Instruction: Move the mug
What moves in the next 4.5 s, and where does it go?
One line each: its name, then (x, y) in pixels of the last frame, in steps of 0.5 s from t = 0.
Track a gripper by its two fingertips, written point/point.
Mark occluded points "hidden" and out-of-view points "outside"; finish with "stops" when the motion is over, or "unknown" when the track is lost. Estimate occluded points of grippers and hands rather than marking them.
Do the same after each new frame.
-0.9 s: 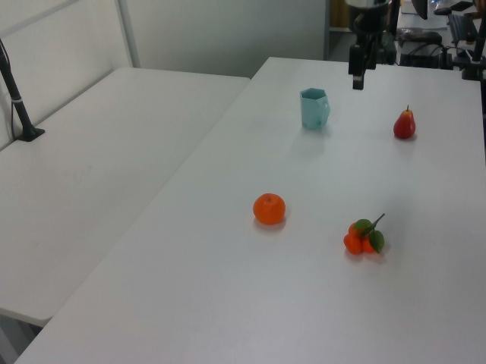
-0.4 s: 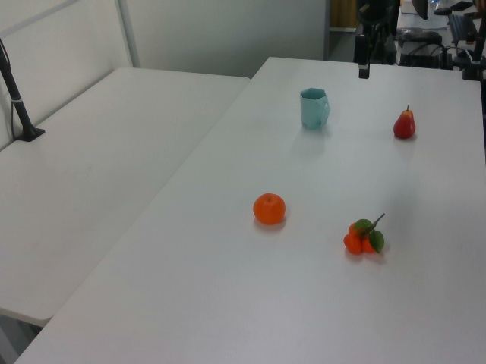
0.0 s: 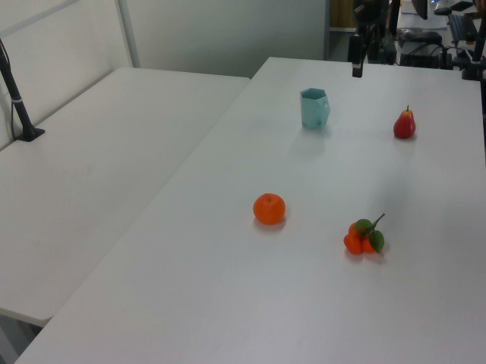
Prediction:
light blue mug: (314, 108) (314, 108) (314, 108) (314, 108) (311, 107) (308, 106) (317, 127) (328, 154) (333, 157) (337, 158)
gripper: (372, 60)/(357, 76) (353, 76)/(335, 90) (340, 105)/(321, 116) (332, 115)/(316, 124) (325, 118)/(320, 120) (322, 115)/(317, 117) (339, 137)/(334, 141) (349, 162)/(345, 166) (356, 162)/(348, 170) (361, 147)/(346, 162)

